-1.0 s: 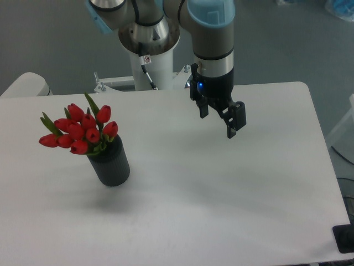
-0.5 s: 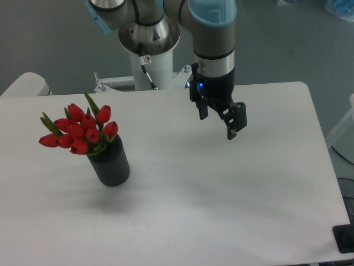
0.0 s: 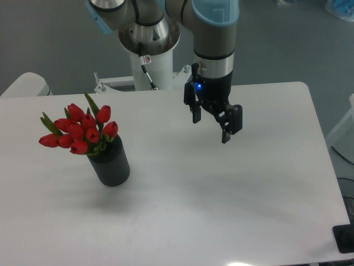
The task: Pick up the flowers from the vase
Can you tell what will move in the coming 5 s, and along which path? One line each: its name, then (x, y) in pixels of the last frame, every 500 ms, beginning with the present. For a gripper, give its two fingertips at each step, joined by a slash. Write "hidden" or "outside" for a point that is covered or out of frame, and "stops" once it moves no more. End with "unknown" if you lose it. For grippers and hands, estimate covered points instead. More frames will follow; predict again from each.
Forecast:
red tulip bouquet: (83, 132) (83, 132) (83, 132) (83, 132) (83, 132) (83, 132) (81, 133) (83, 136) (82, 134) (78, 129) (74, 123)
gripper: (226, 139)/(199, 121) (196, 151)/(169, 131) (172, 138)/(144, 119) (134, 138)/(110, 115) (115, 146)/(95, 121) (114, 151)/(94, 126) (104, 155)/(85, 129) (102, 156)/(83, 130) (103, 153)/(94, 141) (101, 151)/(92, 140) (92, 139)/(82, 127)

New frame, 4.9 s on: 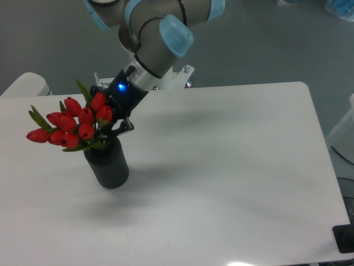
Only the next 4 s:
red tulip bouquet: (75, 124) (72, 112) (70, 100) (87, 93) (119, 91) (152, 89) (198, 108) (214, 120) (218, 125)
gripper: (92, 140)/(83, 128) (91, 134)/(80, 122) (90, 125)/(77, 113) (84, 107)/(70, 95) (92, 99)/(76, 87) (165, 113)/(148, 104) (221, 126)/(205, 120) (231, 138)/(216, 132) (234, 141)/(219, 135)

